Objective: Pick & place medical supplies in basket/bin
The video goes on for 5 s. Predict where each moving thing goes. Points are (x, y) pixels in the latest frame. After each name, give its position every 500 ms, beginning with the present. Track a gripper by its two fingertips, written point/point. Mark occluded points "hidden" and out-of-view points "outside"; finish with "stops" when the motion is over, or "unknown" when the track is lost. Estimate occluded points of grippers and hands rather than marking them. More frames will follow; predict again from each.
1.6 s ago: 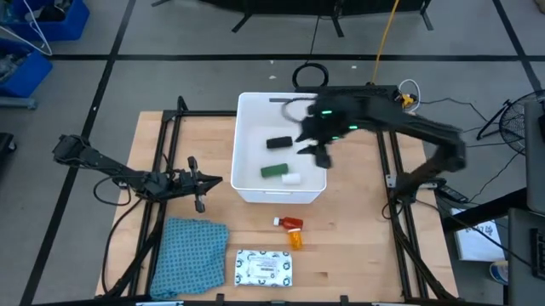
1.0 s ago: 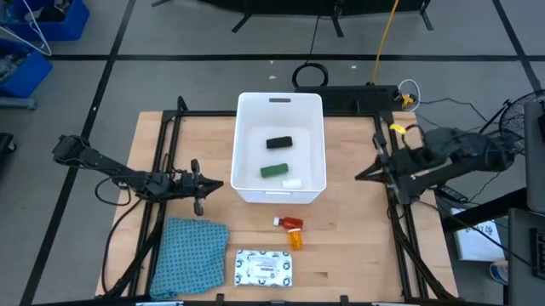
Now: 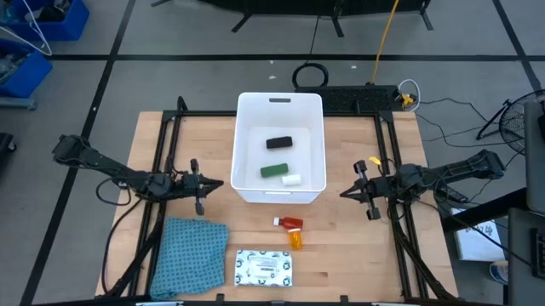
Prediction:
orange pill bottle: (295, 239) (295, 239) (295, 239) (295, 239) hidden hidden hidden hidden (301, 236) (270, 204) (235, 168)
robot's left gripper: (224, 182)/(224, 183) (245, 182)/(245, 184) (296, 229)/(295, 232) (302, 223)/(290, 239) (309, 228)/(295, 245) (308, 234)/(291, 245) (305, 234)/(287, 241) (298, 239)/(289, 242) (306, 234)/(298, 239) (272, 181)/(268, 192) (241, 165)/(239, 177)

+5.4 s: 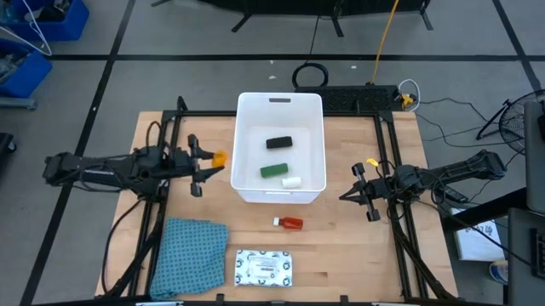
orange pill bottle: (220, 159) (214, 154) (234, 132) (290, 133) (295, 153) (286, 167) (284, 173) (286, 156) (276, 149) (273, 153) (272, 157)
robot's left gripper: (224, 156)/(225, 166) (218, 151)/(219, 160) (227, 126)/(230, 135) (290, 130)/(293, 139) (292, 153)/(294, 160) (282, 166)/(283, 173) (282, 171)/(280, 179) (285, 157)/(282, 165) (273, 145)/(272, 152) (267, 156)/(266, 163) (276, 146)/(274, 162)

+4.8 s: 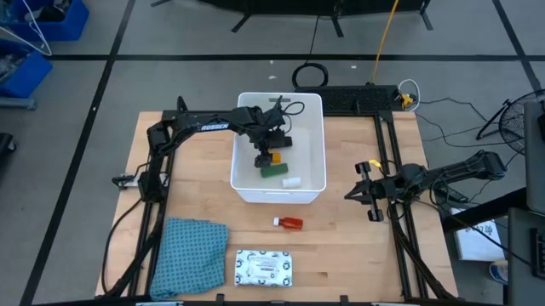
robot's left gripper: (272, 149)/(271, 162) (268, 127)/(265, 146) (246, 150)/(246, 151) (227, 170)/(227, 170) stops
robot's right gripper: (346, 198)/(346, 198) (347, 199)/(347, 199) (346, 199)/(346, 199) (344, 191)/(344, 191) (338, 182)/(338, 182) (319, 222)/(319, 222) (301, 247)/(299, 237) (288, 236)/(289, 221) stops

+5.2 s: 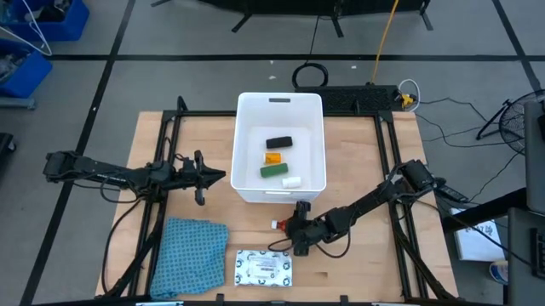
red bottle with white cap: (286, 225) (295, 233) (339, 184) (341, 167) (323, 124) (287, 117) (279, 144) (282, 151) (285, 158) stops
robot's right gripper: (288, 235)/(289, 221) (298, 237)/(296, 228) (338, 189)/(338, 179) (342, 184)/(341, 175) (322, 124)/(324, 115) (285, 124)/(285, 116) (279, 147)/(278, 141) (283, 151)/(282, 144) (285, 142)/(283, 128) (326, 128)/(326, 127) (346, 167)/(346, 167)

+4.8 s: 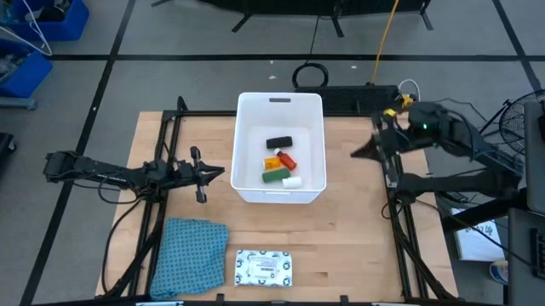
patterned white wipes pack: (263, 268) (263, 268) (263, 268) (263, 268) (263, 268) (263, 268) (263, 268) (263, 268) (263, 268) (264, 269) (235, 274)
robot's left gripper: (225, 168)/(225, 170) (225, 168)/(225, 170) (225, 168)/(225, 170) (225, 168)/(225, 170) (226, 173)/(226, 174) (228, 204)/(228, 206) (233, 240)/(233, 242) (236, 256)/(230, 271) (245, 257)/(239, 271) (244, 270)/(241, 274) (230, 258)/(230, 258)
robot's right gripper: (352, 154)/(352, 154) (340, 184)/(340, 184) (347, 199)/(347, 199) (354, 195)/(354, 195) (349, 198)/(349, 198) (349, 199)/(349, 199) (354, 196)/(354, 196) stops

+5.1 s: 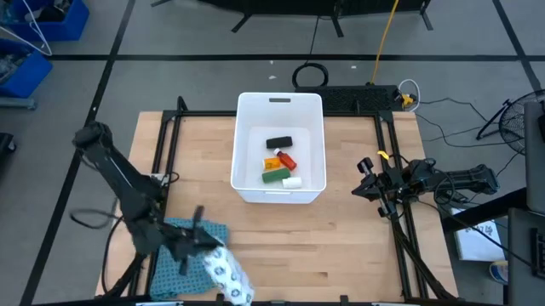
patterned white wipes pack: (228, 275) (207, 222) (207, 189) (201, 224) (200, 213) (199, 188) (252, 151) (284, 140) (288, 148) (287, 155) (289, 161)
robot's left gripper: (224, 249)/(224, 249) (199, 208)/(199, 208) (185, 172)/(185, 172) (192, 210)/(192, 210) (188, 197)/(188, 197) (181, 165)/(181, 165) (241, 130)/(241, 130) (287, 123)/(287, 123) (282, 138)/(282, 138) (284, 142)/(284, 147) (252, 155)/(252, 156)

